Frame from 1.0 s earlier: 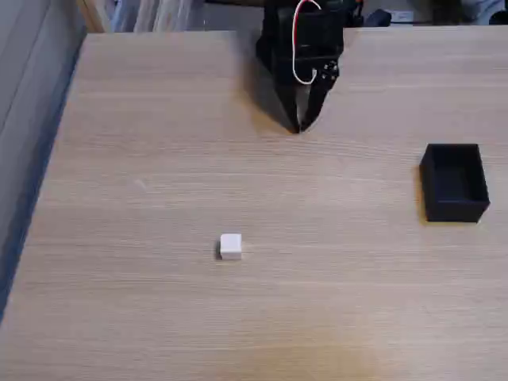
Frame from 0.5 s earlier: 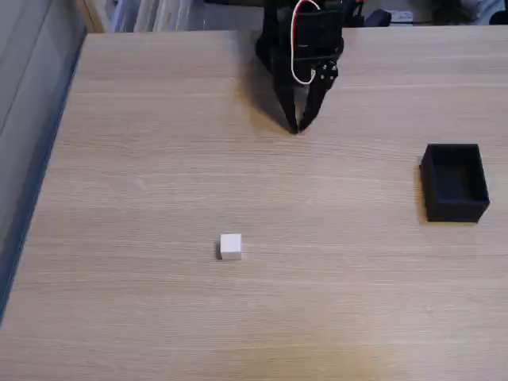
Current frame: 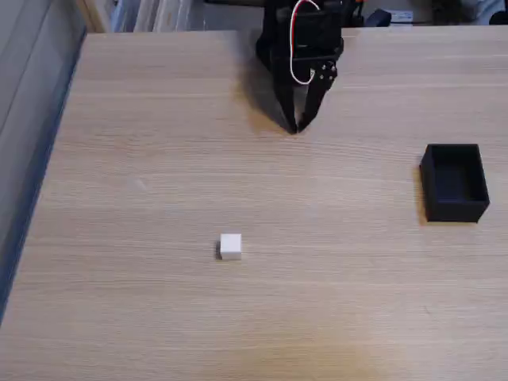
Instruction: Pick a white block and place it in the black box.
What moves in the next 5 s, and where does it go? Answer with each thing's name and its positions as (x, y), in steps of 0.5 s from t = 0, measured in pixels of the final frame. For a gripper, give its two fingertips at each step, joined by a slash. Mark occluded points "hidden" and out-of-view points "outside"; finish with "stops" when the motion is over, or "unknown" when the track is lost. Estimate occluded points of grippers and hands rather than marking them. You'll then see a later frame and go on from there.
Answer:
gripper: (298, 129)/(298, 129) (297, 129)/(297, 129) (296, 130)/(296, 130) (298, 119)/(299, 119) (289, 133)/(318, 134) (264, 171)/(295, 174) (241, 197)/(272, 203) (223, 218)/(254, 225) (214, 234)/(246, 242) (211, 244)/(244, 252) (212, 249)/(242, 256)

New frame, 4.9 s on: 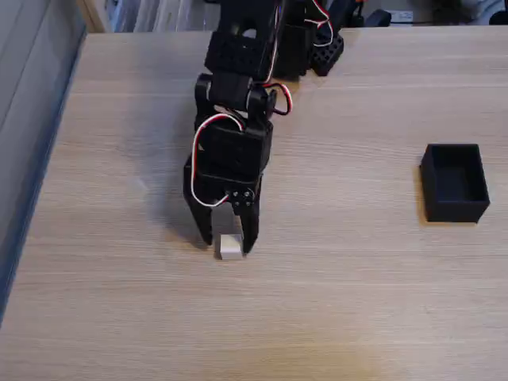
white block: (231, 247) (233, 241) (234, 235) (236, 229) (334, 173) (403, 123) (445, 130) (470, 141) (461, 172) (454, 186) (454, 186)
gripper: (211, 249)/(243, 256) (218, 251)/(244, 256) (221, 250)/(236, 252) (227, 233)/(242, 235) (325, 179)/(341, 177) (393, 130)/(408, 125) (433, 138)/(448, 132) (466, 148)/(481, 142) (461, 155)/(486, 146) (452, 150)/(480, 141) (359, 131)/(359, 131)

